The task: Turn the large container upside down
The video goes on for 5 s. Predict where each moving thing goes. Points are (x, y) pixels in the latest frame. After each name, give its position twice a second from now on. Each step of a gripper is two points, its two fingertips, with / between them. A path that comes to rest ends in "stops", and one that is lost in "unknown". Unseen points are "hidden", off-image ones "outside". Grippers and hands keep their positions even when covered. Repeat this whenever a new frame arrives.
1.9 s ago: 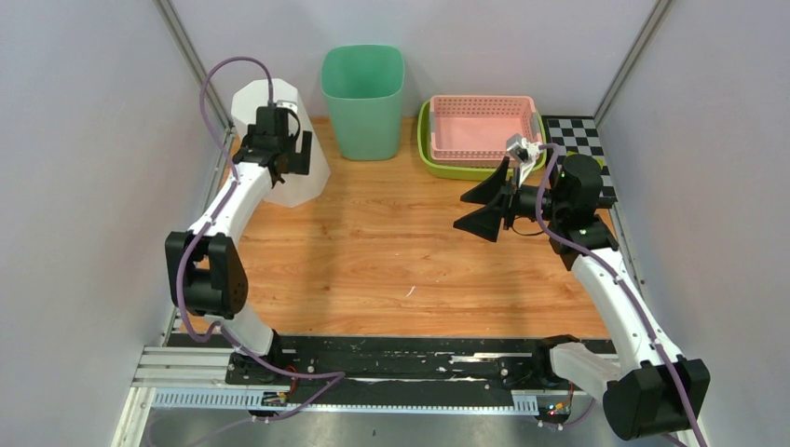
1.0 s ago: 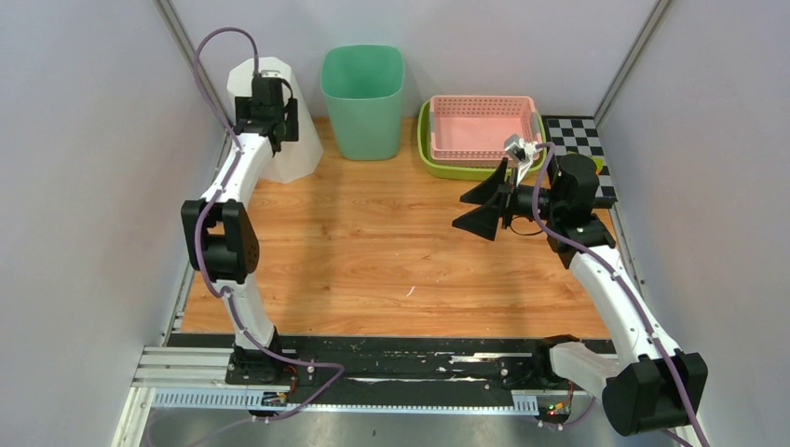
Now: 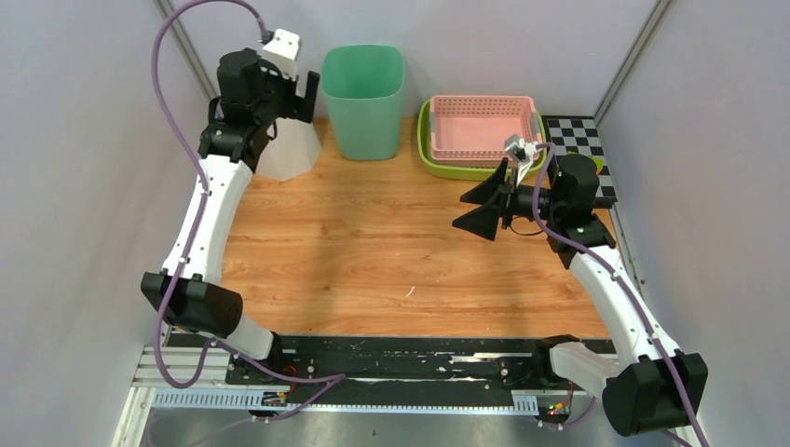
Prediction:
large green bin: (364, 102) (364, 102) (364, 102) (364, 102) (364, 102) (363, 104) (359, 108) (362, 142) (375, 165) (389, 185) (395, 201)
robot's left gripper: (273, 81)/(313, 95) (340, 70)/(367, 101) (362, 85)/(381, 116) (365, 89)/(380, 115) (366, 99)/(377, 118) (370, 115)/(373, 122) (372, 136)/(372, 136) (375, 148)/(375, 148) (383, 141)/(383, 141) (390, 156)/(390, 156) (377, 164)/(378, 164)
robot's right gripper: (453, 220)/(460, 198) (454, 221)/(461, 197) (454, 222)/(461, 197) (454, 224)/(461, 198) (454, 224)/(461, 198) (454, 224)/(461, 198) (455, 225)/(462, 198) (455, 225)/(462, 198) (456, 224)/(464, 197) (458, 217)/(470, 192) (463, 211)/(485, 194)

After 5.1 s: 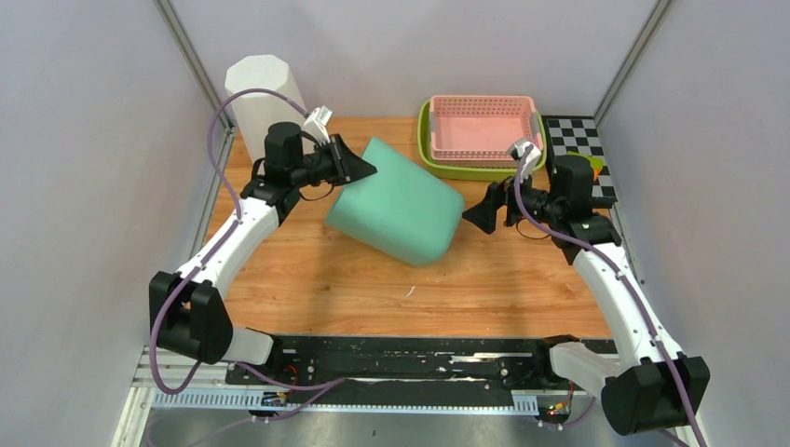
large green bin: (395, 204) (405, 228) (408, 227) (407, 228) (407, 228) (407, 228) (416, 225) (429, 220) (439, 216) stops
robot's left gripper: (374, 169)/(376, 169) (368, 197)/(375, 196) (358, 198)/(376, 200) (352, 188)/(375, 200) (360, 197)/(382, 212) (362, 205)/(384, 220) (362, 209)/(385, 224) (366, 224)/(388, 236) (372, 235)/(393, 244) (375, 238)/(395, 246) (376, 232)/(395, 239)
robot's right gripper: (464, 212)/(487, 196) (466, 233)/(488, 220) (460, 240)/(476, 232) (458, 240)/(474, 235) (456, 231)/(471, 227) (454, 221)/(468, 223) (455, 212)/(469, 218) (458, 190)/(474, 193) (456, 177)/(470, 174) stops

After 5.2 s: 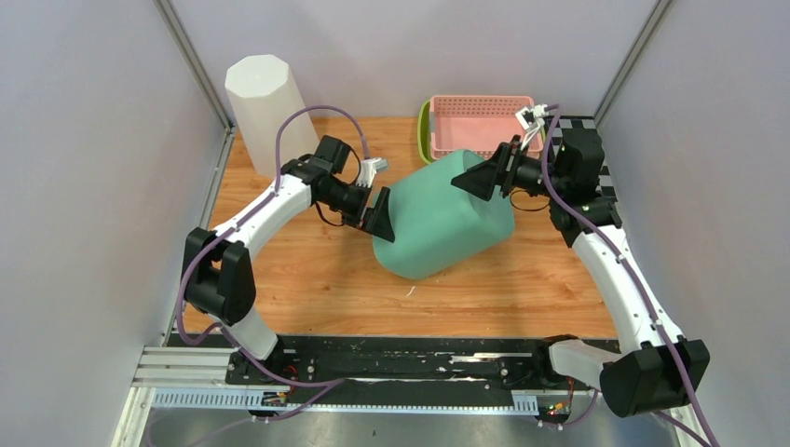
large green bin: (443, 215) (442, 215) (440, 215) (439, 215) (437, 213) (426, 206) stops
robot's left gripper: (376, 232)/(396, 238) (373, 228)/(390, 237) (372, 228)/(387, 241) (372, 229)/(387, 243) (372, 229)/(388, 242) (376, 215)/(392, 230) (377, 214)/(393, 230) (377, 208)/(389, 230) (373, 205)/(385, 231) (365, 191)/(377, 224) (374, 173)/(384, 212)
robot's right gripper: (451, 180)/(464, 172) (445, 186)/(457, 174) (445, 191)/(457, 176) (444, 199)/(456, 181) (441, 195)/(454, 178) (432, 208)/(443, 194) (433, 210)/(445, 195) (440, 227)/(453, 205) (458, 265)/(468, 226) (459, 256)/(475, 220) (458, 246)/(478, 215)

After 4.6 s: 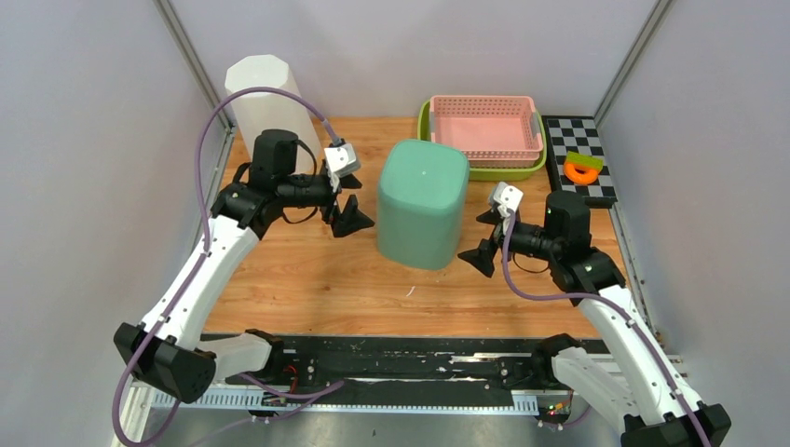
large green bin: (422, 204) (422, 204) (422, 204) (422, 204) (420, 203) (415, 202) (408, 198) (399, 194) (391, 191) (385, 189) (383, 189)
robot's left gripper: (363, 187)/(375, 222) (384, 169)/(393, 211) (425, 160)/(439, 198) (449, 160)/(470, 192) (445, 161)/(469, 190) (436, 159)/(464, 186) (418, 159)/(448, 184) (399, 155)/(433, 176) (392, 155)/(427, 174) (381, 152)/(417, 168) (371, 148)/(408, 162)
robot's right gripper: (458, 253)/(476, 219) (459, 244)/(479, 213) (463, 236)/(487, 207) (467, 231)/(493, 203) stops

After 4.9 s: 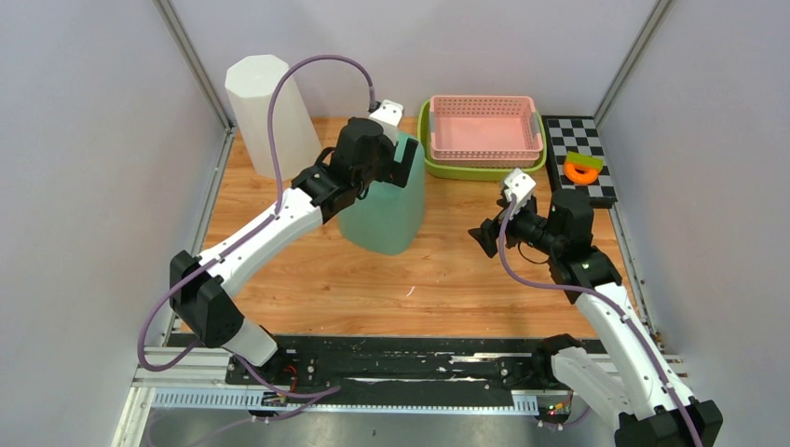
large green bin: (383, 189) (383, 189) (383, 189) (380, 187) (372, 184) (370, 183) (370, 183) (370, 183) (371, 182) (372, 176) (372, 164)
robot's left gripper: (371, 148)/(408, 162) (386, 151)/(420, 169) (393, 154)/(426, 174) (384, 152)/(418, 169) (372, 147)/(406, 159) (378, 132)/(416, 146) (373, 132)/(392, 175) (368, 168)/(371, 210) (367, 157)/(375, 196) (367, 156)/(379, 192) (361, 146)/(379, 178)

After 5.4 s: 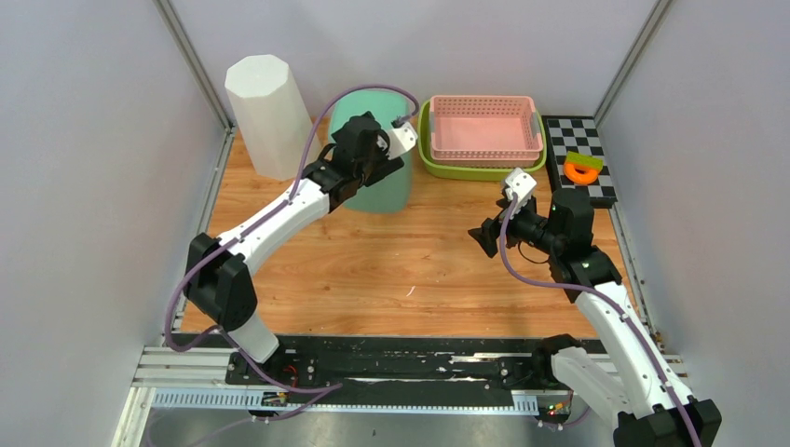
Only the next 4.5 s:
large green bin: (372, 151) (372, 141) (370, 135) (369, 130) (367, 126) (368, 123) (369, 119) stops
robot's left gripper: (351, 131)/(372, 160) (349, 121)/(371, 149) (341, 118)/(364, 144) (341, 113)/(363, 139) (334, 109)/(356, 135) (334, 106)/(356, 131) (336, 103)/(359, 127) (337, 103)/(361, 126) stops

